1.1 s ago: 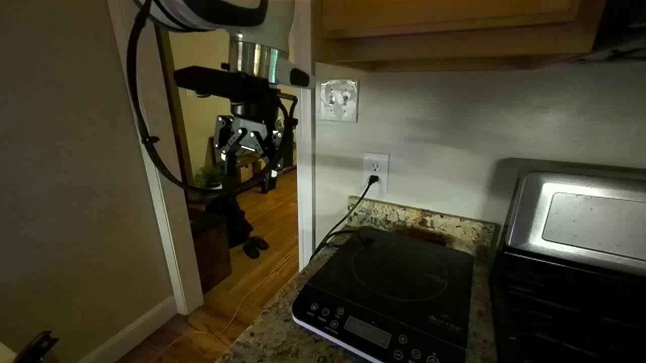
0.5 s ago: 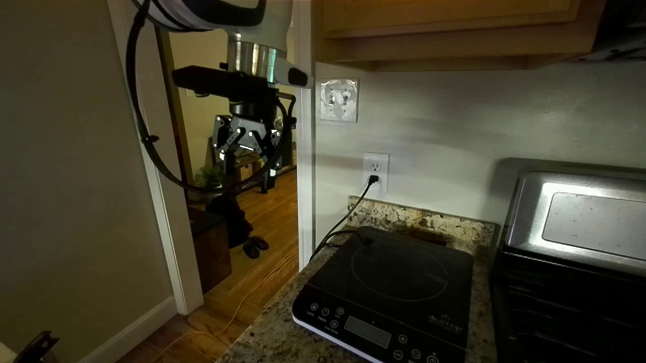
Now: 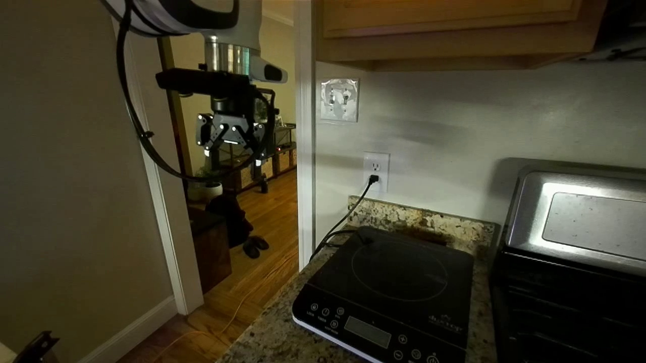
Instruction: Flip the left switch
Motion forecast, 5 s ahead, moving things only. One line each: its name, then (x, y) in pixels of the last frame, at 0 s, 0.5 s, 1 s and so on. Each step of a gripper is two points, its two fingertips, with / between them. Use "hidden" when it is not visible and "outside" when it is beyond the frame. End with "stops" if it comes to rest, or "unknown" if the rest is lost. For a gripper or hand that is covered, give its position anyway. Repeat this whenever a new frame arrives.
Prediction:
gripper: (256, 179)/(218, 171) (263, 158)/(226, 158) (275, 148)/(240, 149) (270, 148)/(239, 144) (270, 145)/(247, 132) (271, 147)/(258, 126) (275, 146)/(272, 119) (275, 146)/(272, 118) (294, 129)/(294, 100) (314, 124)/(316, 96) (321, 127)/(322, 100)

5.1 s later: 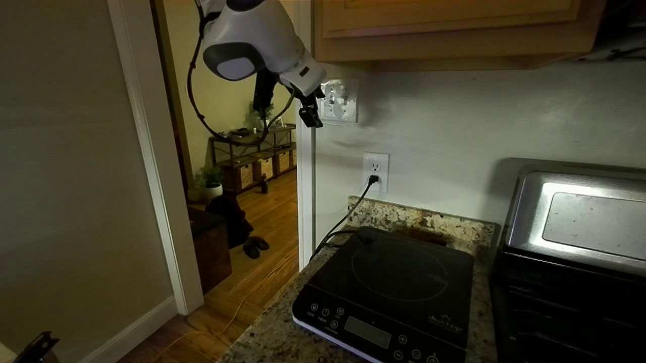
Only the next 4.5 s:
gripper: (321, 126)/(322, 99) (320, 114)/(318, 88) (327, 116)/(323, 90) (332, 115)/(326, 89) (332, 117)/(327, 91) (329, 107)/(323, 81) (329, 107)/(322, 80) (325, 92)/(316, 65) (288, 106)/(277, 82) (247, 154)/(234, 133)

